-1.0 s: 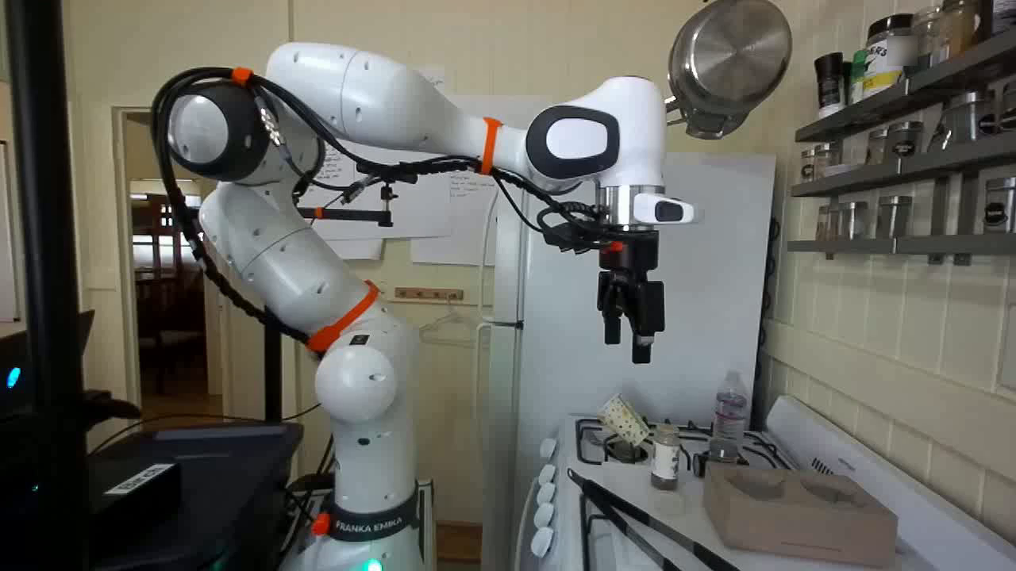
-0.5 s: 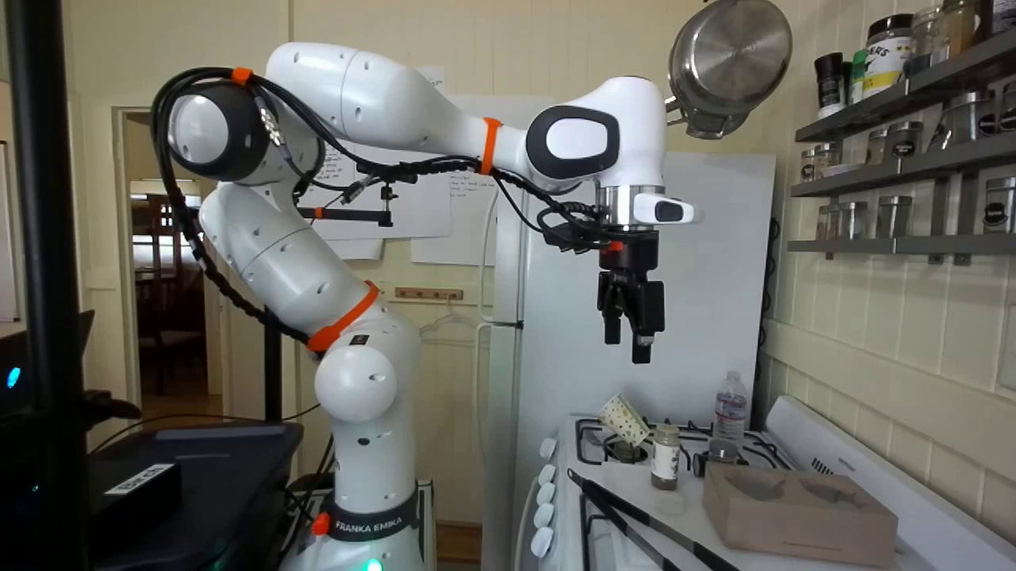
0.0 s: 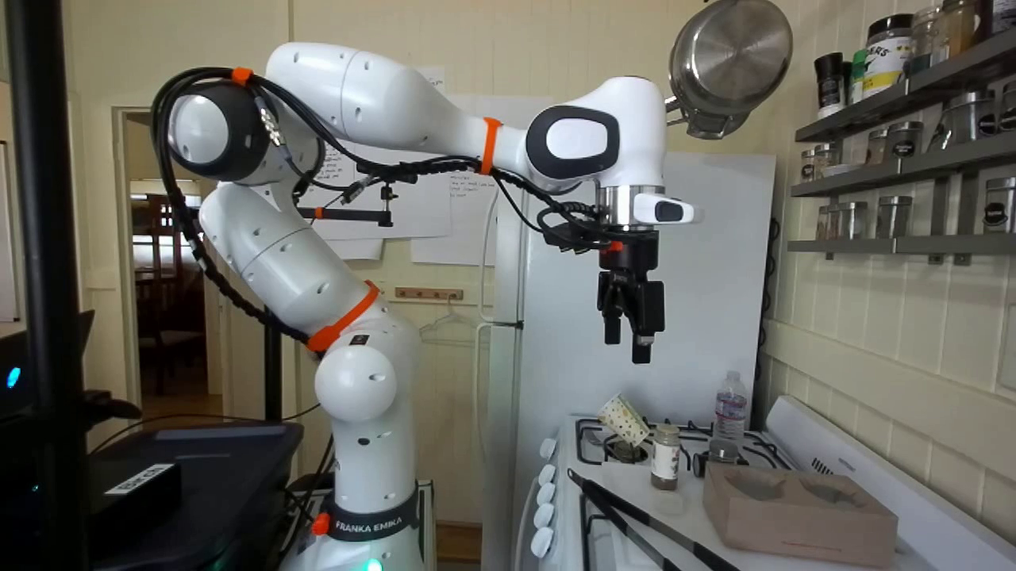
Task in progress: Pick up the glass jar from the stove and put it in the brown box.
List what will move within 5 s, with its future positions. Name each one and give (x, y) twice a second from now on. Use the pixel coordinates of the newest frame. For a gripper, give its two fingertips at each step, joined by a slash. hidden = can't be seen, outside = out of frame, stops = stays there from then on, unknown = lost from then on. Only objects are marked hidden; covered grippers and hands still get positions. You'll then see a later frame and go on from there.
gripper: (641, 364)/(613, 347) (641, 364)/(613, 347) (641, 364)/(613, 347) (646, 362)/(616, 344) (637, 371)/(601, 354) (636, 376)/(599, 359) (668, 405)/(628, 391) (678, 440)/(638, 423) (674, 452)/(635, 432) (680, 424)/(641, 407) (682, 434)/(644, 419)

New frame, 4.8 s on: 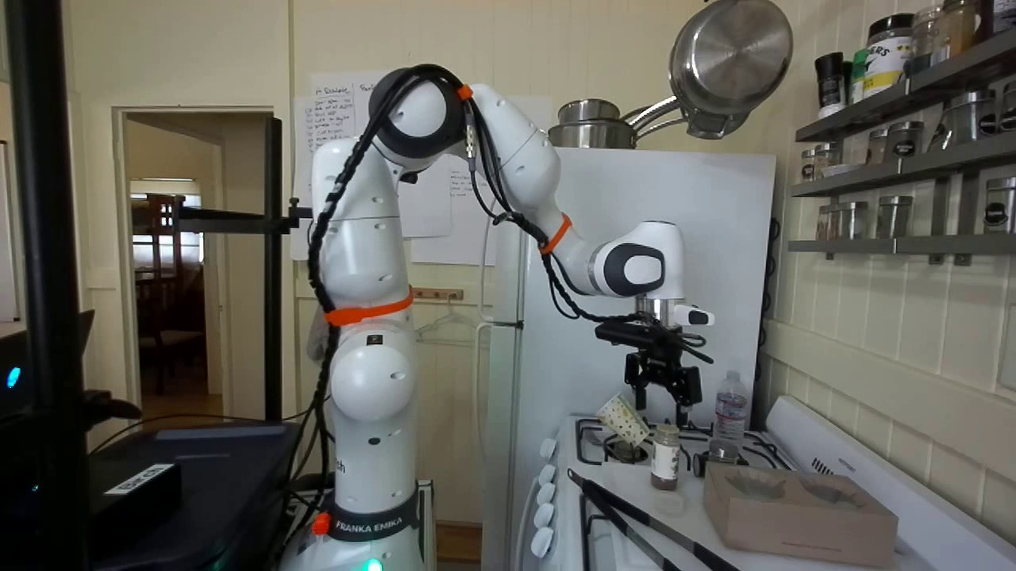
small glass jar with white label: (665, 457) (665, 457) (665, 457) (661, 443) (659, 387) (705, 371) (751, 356) (800, 388) (824, 414) (835, 451) (837, 476)
gripper: (681, 426)/(642, 412) (684, 445)/(645, 428) (682, 454)/(652, 440) (676, 448)/(656, 439) (671, 376)/(652, 370) (743, 338)/(723, 332) (756, 342)/(735, 336) (819, 390)/(797, 382) (840, 418)/(819, 409) (850, 449)/(829, 438) (857, 478)/(836, 465)

